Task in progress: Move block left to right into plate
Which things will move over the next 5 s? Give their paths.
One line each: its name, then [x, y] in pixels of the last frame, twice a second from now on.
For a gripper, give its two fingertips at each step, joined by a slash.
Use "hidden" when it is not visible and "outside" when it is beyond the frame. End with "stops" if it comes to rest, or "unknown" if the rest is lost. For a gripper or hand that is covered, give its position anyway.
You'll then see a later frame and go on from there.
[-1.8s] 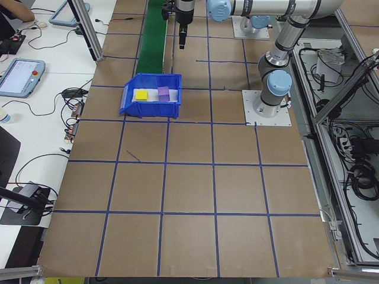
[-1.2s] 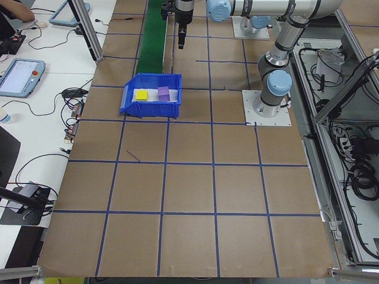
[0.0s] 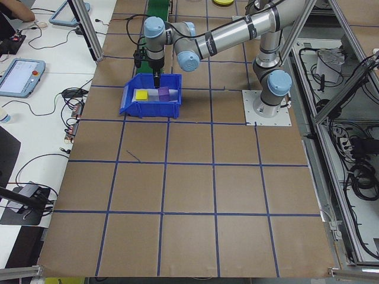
purple block: [163, 94] [163, 94] [163, 94] [163, 94] [163, 94] [163, 95] [158, 83] [150, 66] [144, 55] stops
robot's left gripper: [157, 87]/[157, 73] [156, 92]/[154, 79] [162, 96]/[159, 83] [164, 97]/[162, 84] [164, 99]/[162, 87] [165, 98]/[163, 90] [160, 93]/[159, 88] [150, 70]/[150, 64] [146, 52]/[146, 45] [147, 53]/[148, 45] [148, 61]/[148, 47]

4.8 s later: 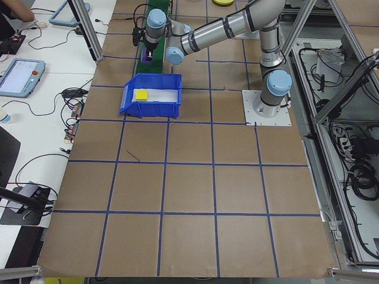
purple block: [147, 56] hidden hidden hidden hidden [148, 46] hidden hidden hidden hidden hidden
yellow block: [142, 96] [142, 96] [142, 96] [142, 96] [142, 96] [141, 96] [140, 90] [139, 84] [142, 76] [146, 67] [150, 59]
robot's left gripper: [148, 61]/[148, 47] [148, 60]/[148, 47] [141, 74]/[142, 60] [136, 87]/[138, 73] [134, 94]/[135, 80] [136, 100]/[137, 87] [139, 100]/[139, 94] [139, 95]/[140, 91] [138, 63]/[139, 59] [145, 54]/[146, 49] [146, 60]/[150, 49]
robot's right gripper: outside outside outside outside outside outside outside outside [162, 4]/outside [153, 11]/[153, 7] [150, 14]/[150, 11]

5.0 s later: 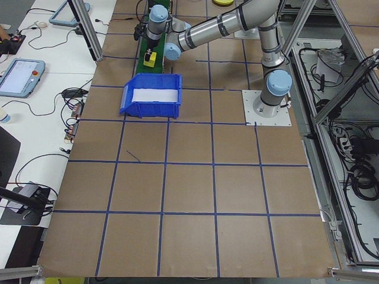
yellow block: [150, 59] [150, 56] [150, 53] [150, 49] [151, 45] [151, 42] [152, 39] [152, 35] [153, 33] [153, 29] [153, 26]
robot's left gripper: [146, 60]/[150, 49] [146, 55]/[150, 43] [158, 53]/[160, 42] [173, 54]/[172, 42] [175, 54]/[175, 41] stops
robot's right gripper: [150, 14]/[150, 11] [150, 19]/[151, 16] [150, 23]/[151, 20] [152, 22]/[152, 21] [160, 1]/outside outside outside outside outside outside [157, 6]/[159, 2]

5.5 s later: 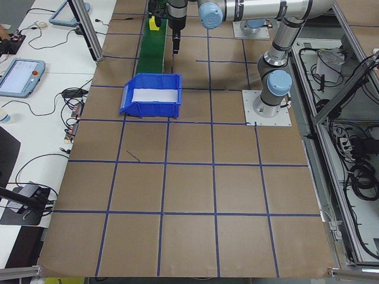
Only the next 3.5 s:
robot's right gripper: [150, 18]/[153, 15] [151, 23]/[151, 22] [159, 8]/[159, 8] outside outside outside outside outside

